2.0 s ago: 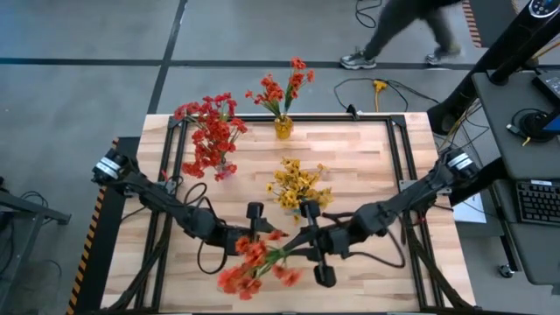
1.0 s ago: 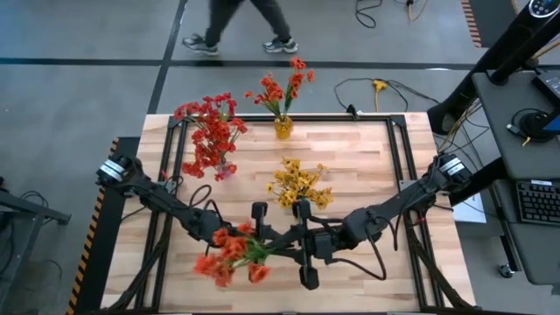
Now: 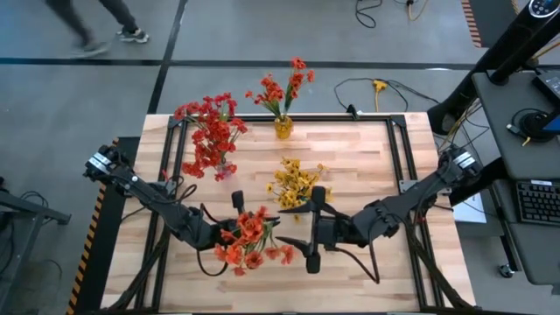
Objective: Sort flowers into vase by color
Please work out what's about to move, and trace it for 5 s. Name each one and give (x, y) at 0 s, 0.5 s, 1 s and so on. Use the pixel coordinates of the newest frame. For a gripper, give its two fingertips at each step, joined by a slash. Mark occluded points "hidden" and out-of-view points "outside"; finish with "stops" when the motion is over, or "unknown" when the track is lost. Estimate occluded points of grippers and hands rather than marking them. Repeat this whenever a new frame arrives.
orange flower bunch: (255, 240) (257, 235) (263, 231) (275, 223) (297, 153) (309, 75) (320, 76) (317, 88) (311, 90) (305, 90) (303, 90)
robot's left gripper: (279, 220)/(280, 220) (280, 218)/(280, 219) (278, 211)/(278, 212) (275, 213)/(277, 222) (246, 191)/(258, 208) (234, 185)/(241, 202) (227, 183)/(231, 202) (225, 173)/(231, 190) (220, 163)/(227, 181) stops
robot's right gripper: (277, 236)/(279, 213) (262, 231)/(263, 214) (263, 222)/(263, 221) (267, 217)/(267, 216) (279, 176)/(279, 175) (295, 90)/(296, 89) (306, 88)/(306, 87) (304, 104)/(304, 104) (297, 105)/(297, 104) (290, 103)/(291, 102) (289, 104)/(290, 104)

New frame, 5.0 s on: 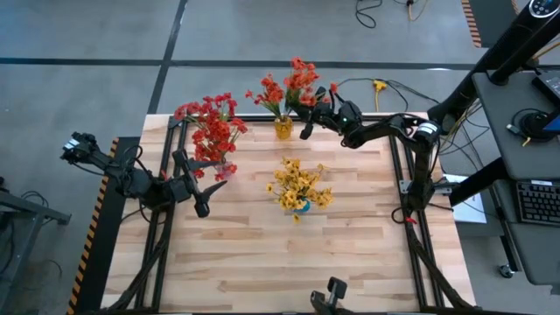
orange flower bunch: (303, 90) (301, 92) (300, 95) (298, 97) (293, 100) stops
robot's left gripper: (220, 163)/(227, 180) (220, 164)/(227, 181) (220, 164)/(227, 181) (220, 164)/(227, 181) (220, 164)/(227, 181) (220, 164)/(227, 181) (219, 162)/(226, 179) (237, 185)/(239, 205) (246, 190)/(248, 211) (208, 194)/(204, 215) (212, 211)/(205, 230)
robot's right gripper: (289, 104)/(290, 104) (288, 105)/(288, 105) (288, 107)/(289, 104) (286, 114)/(289, 108) (287, 120)/(292, 110) (294, 121)/(298, 111) (304, 130)/(309, 120) (321, 141)/(325, 131) (329, 162)/(330, 148) (343, 170)/(343, 156) (353, 177)/(352, 162)

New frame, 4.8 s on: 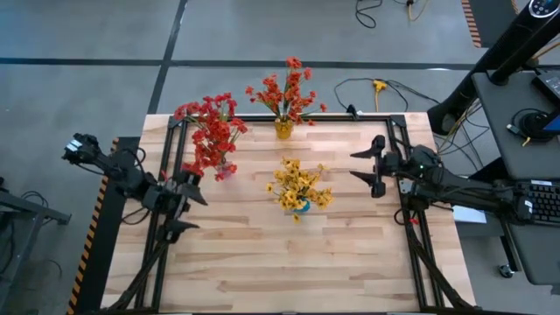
robot's left gripper: (206, 207)/(199, 227) (227, 206)/(222, 225) (220, 191)/(215, 210) (212, 229)/(199, 243) (222, 220)/(213, 235) (225, 201)/(220, 217) (221, 209)/(214, 224) (224, 207)/(218, 221) stops
robot's right gripper: (349, 171)/(349, 156) (354, 178)/(353, 163) (354, 177)/(352, 162) (353, 179)/(352, 164) stops

